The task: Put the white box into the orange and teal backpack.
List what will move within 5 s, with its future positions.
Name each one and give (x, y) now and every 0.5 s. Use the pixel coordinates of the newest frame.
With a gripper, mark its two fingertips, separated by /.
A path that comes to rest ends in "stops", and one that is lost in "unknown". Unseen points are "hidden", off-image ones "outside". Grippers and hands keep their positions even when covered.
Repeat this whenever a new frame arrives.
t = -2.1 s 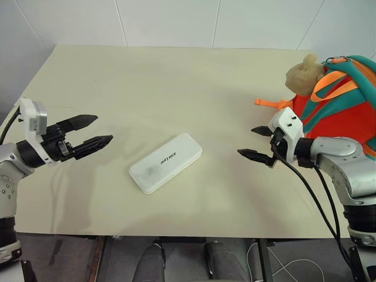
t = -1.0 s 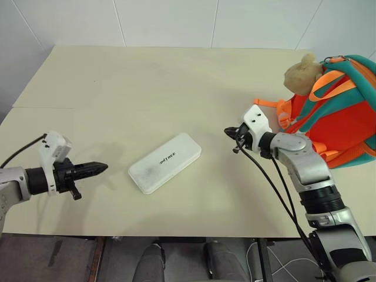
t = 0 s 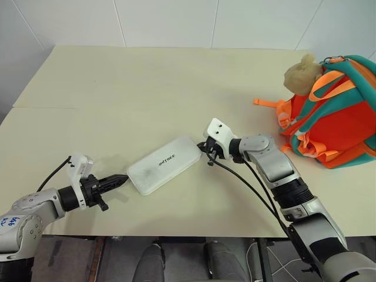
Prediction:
white box: (164, 165) (172, 167) (181, 173) (190, 179) (197, 184) (197, 184) (197, 184) (197, 184) (196, 184) (196, 184) (195, 178)
left gripper: (129, 177)/(128, 176) (136, 176)/(134, 175) (142, 174)/(140, 172) (148, 174)/(146, 172) (152, 172)/(148, 168) (148, 165)/(137, 156) (156, 169)/(143, 169) (168, 169)/(154, 175) (174, 170)/(161, 177) (177, 174)/(166, 179) (176, 173)/(168, 175)
right gripper: (197, 146)/(199, 144) (204, 150)/(206, 149) (218, 163)/(220, 161) (232, 173)/(234, 171) (246, 181)/(248, 174) (257, 183)/(262, 158) (252, 183)/(257, 159) (243, 186)/(249, 161) (235, 186)/(241, 162) (234, 186)/(238, 163) (243, 181)/(250, 159)

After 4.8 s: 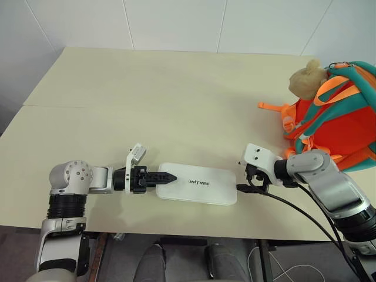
white box: (196, 184) (193, 169) (190, 153) (188, 141) (180, 135) (147, 113) (118, 94) (113, 81) (108, 69) (115, 85) (145, 105)
orange and teal backpack: (340, 113) (340, 113) (340, 113) (340, 113) (338, 111) (314, 106) (236, 101) (236, 111) (236, 121) stops
tan plush zipper charm: (308, 81) (309, 80) (311, 80) (312, 79) (307, 73) (273, 71) (180, 80) (187, 102) (193, 123) (199, 127) (197, 129)
left gripper: (177, 178)/(169, 180) (174, 164)/(167, 167) (172, 151)/(165, 154) (169, 140)/(163, 144) (162, 134)/(157, 138) (132, 113)/(128, 118) (104, 95)/(100, 101) (94, 87)/(90, 92) (85, 80)/(79, 83) (89, 99)/(83, 97) (120, 111)/(115, 102)
right gripper: (234, 186)/(239, 163) (257, 174)/(267, 153) (279, 162)/(296, 143) (300, 149)/(323, 133) (298, 114)/(306, 106) (264, 91)/(267, 89) (196, 102)/(200, 99) (206, 123)/(211, 120) (217, 144)/(221, 140) (222, 146)/(226, 143) (220, 148)/(225, 144)

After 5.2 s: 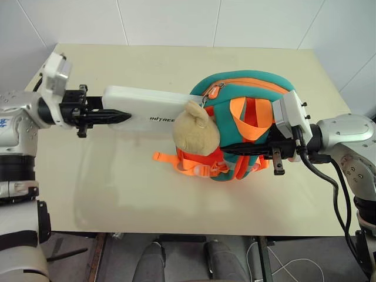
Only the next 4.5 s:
tan plush zipper charm: (196, 130) (195, 128) (193, 128) (193, 126) (196, 122) (186, 109) (165, 105) (157, 128) (163, 136) (166, 133)
left gripper: (132, 116)/(128, 104) (148, 117)/(144, 100) (159, 125)/(155, 104) (165, 133)/(160, 108) (189, 135)/(184, 110) (184, 116)/(181, 106) (162, 108)/(159, 103) (154, 129)/(152, 124) (150, 135)/(143, 123) (137, 129)/(124, 109)
right gripper: (220, 149)/(224, 145) (218, 149)/(222, 145) (216, 149)/(220, 145) (214, 148)/(219, 144) (213, 148)/(218, 144) (211, 148)/(216, 145) (210, 149)/(215, 147) (213, 152)/(217, 149) (234, 158)/(241, 143) (260, 166)/(271, 133)

